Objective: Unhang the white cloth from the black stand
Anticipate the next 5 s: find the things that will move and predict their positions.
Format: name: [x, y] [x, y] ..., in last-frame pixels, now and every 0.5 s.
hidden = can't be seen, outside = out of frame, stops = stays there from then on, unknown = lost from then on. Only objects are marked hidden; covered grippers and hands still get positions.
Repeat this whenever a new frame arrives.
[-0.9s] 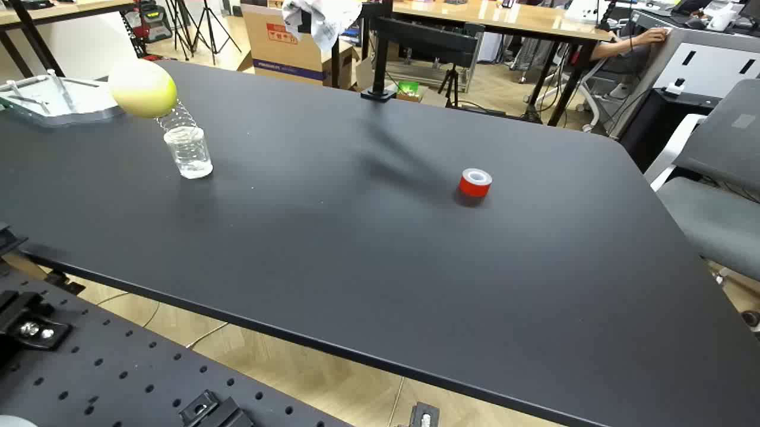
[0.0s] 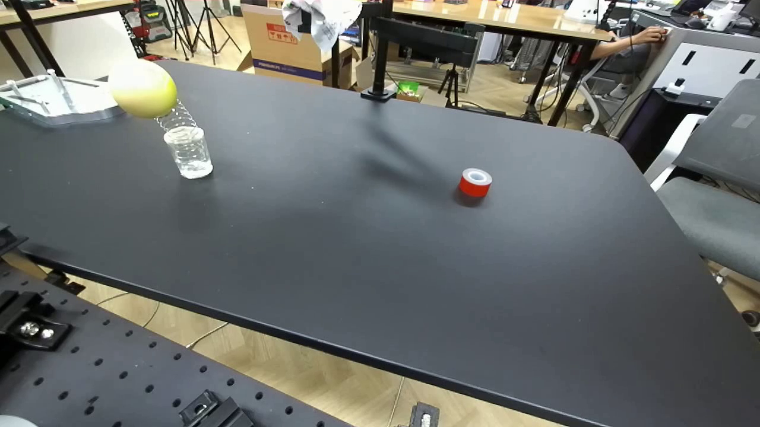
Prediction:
white cloth: [322, 12] [322, 12] [322, 12] [322, 12] [322, 12] [322, 12] [322, 12] [321, 12] [316, 10] [295, 11] [289, 32]

